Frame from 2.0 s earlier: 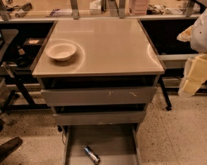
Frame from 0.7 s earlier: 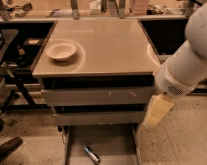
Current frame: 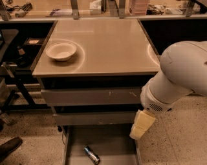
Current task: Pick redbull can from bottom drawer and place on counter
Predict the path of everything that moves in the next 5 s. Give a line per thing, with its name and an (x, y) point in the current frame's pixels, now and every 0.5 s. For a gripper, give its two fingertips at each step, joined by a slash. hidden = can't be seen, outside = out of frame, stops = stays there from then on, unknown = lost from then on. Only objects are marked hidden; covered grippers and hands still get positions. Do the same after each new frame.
robot gripper with yellow fingers: (133, 138)/(143, 92) (123, 152)/(133, 115) (113, 160)/(125, 130) (110, 158)/(122, 130) (107, 160)/(118, 133) (100, 162)/(114, 139) (97, 161)/(112, 140) (95, 162)/(110, 141) (92, 160)/(108, 143) (90, 161)/(106, 144) (86, 164)/(102, 148)

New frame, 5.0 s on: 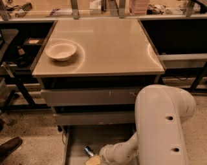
blue and silver Red Bull can: (92, 155) (92, 155) (92, 155) (92, 155) (92, 155) (92, 155) (92, 155) (92, 155) (92, 155) (91, 155) (88, 157)
robot gripper with yellow fingers: (86, 164)/(102, 148) (85, 164)/(101, 149) (82, 164)/(100, 151) (81, 164)/(99, 152) (79, 164)/(98, 152) (78, 164)/(99, 151) (78, 163)/(98, 150) (78, 162)/(99, 149) (79, 161)/(98, 150) (81, 160)/(96, 151) (84, 158)/(91, 155)

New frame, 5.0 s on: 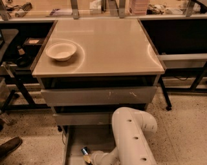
blue and silver Red Bull can: (88, 157) (88, 157) (88, 157) (88, 156) (89, 154) (93, 151) (97, 150) (99, 148) (101, 146) (105, 144) (112, 141)
robot gripper with yellow fingers: (84, 158)/(91, 155) (84, 157)/(91, 154) (84, 157)/(91, 154) (85, 156)/(91, 153) (85, 153)/(92, 150) (89, 151)/(96, 148) (94, 149)/(101, 146) (96, 147)/(103, 144) (97, 145)/(104, 142) (101, 143)/(109, 140) (108, 139)/(115, 136)

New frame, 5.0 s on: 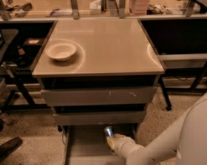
blue and silver Red Bull can: (112, 141) (112, 139) (115, 136) (118, 129) (120, 121) (124, 116) (127, 112) (136, 101) (144, 88) (144, 83) (142, 65)
robot gripper with yellow fingers: (108, 139)/(115, 136) (108, 137)/(116, 134) (111, 134)/(119, 131) (113, 126)/(122, 124) (114, 118)/(124, 115) (118, 114)/(128, 111) (122, 110)/(131, 106) (129, 99)/(139, 96) (137, 86)/(148, 82) (137, 81)/(149, 77) (136, 64)/(147, 60)

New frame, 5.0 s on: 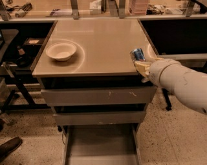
blue and silver Red Bull can: (142, 65) (141, 61) (136, 52) (128, 50) (120, 47) (117, 50) (113, 53) (112, 55) stops
robot gripper with yellow fingers: (136, 64)/(147, 60) (135, 60)/(146, 56) (129, 51)/(140, 47) (122, 49)/(132, 45) (115, 47)/(124, 43) (111, 50)/(120, 45) (107, 53)/(116, 48) (106, 55)/(114, 49) (106, 55)/(114, 50) (106, 56)/(114, 50) (103, 60)/(116, 47)

